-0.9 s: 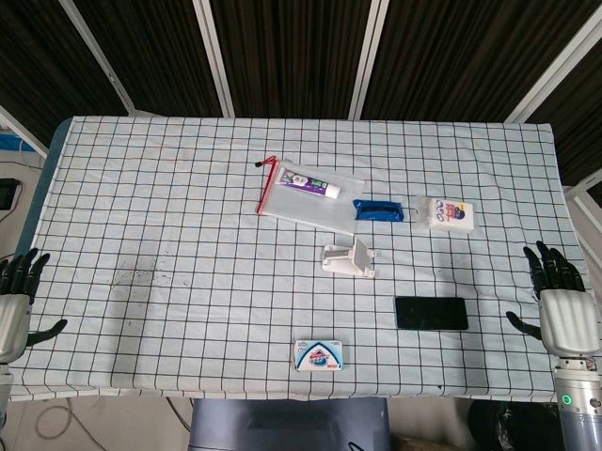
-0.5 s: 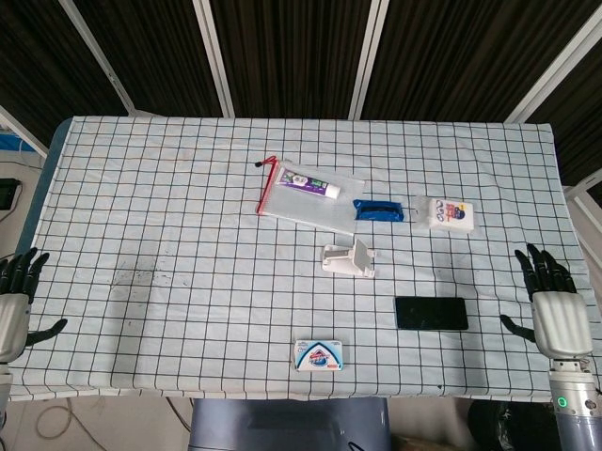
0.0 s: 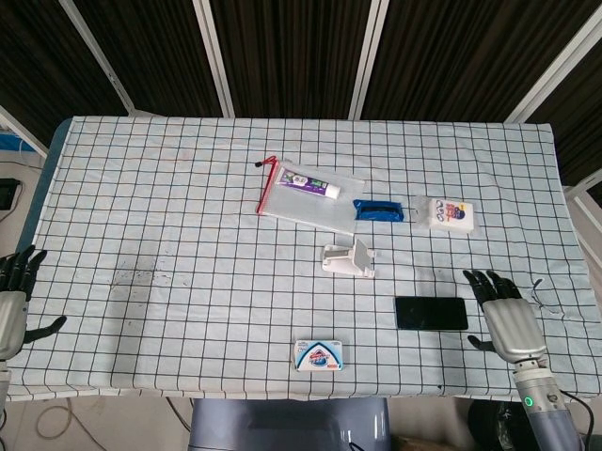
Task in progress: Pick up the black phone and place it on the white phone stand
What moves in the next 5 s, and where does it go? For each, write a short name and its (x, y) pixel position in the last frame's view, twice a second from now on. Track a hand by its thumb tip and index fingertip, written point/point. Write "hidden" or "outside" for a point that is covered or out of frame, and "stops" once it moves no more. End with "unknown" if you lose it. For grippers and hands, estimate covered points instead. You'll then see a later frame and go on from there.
black phone: (431, 314) (431, 314) (431, 314) (431, 314) (431, 314) (431, 314) (431, 314) (427, 310) (418, 286) (402, 254) (382, 244)
right robot hand: (468, 336)/(464, 271) (437, 339)/(427, 281) (434, 335)/(424, 283) (431, 334)/(422, 288) (429, 332)/(422, 289) (428, 331)/(423, 293) (428, 331)/(423, 295) (423, 328)/(419, 290) (412, 305)/(412, 267) (395, 274)/(404, 238) (375, 265)/(383, 234)

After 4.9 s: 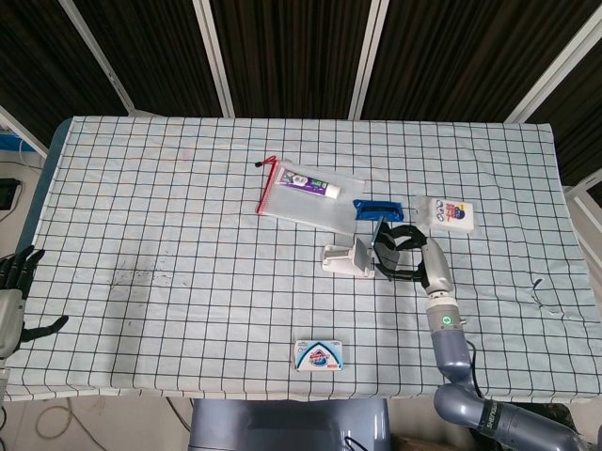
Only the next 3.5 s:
black phone: (385, 245) (372, 241) (365, 240) (363, 241) (359, 244) stops
right robot hand: (377, 266)/(386, 235) (366, 261)/(373, 229) (361, 260)/(366, 228) (359, 260)/(363, 230) (357, 265)/(372, 223) (355, 271)/(380, 217) (382, 284)/(403, 225) (456, 303)/(471, 238)

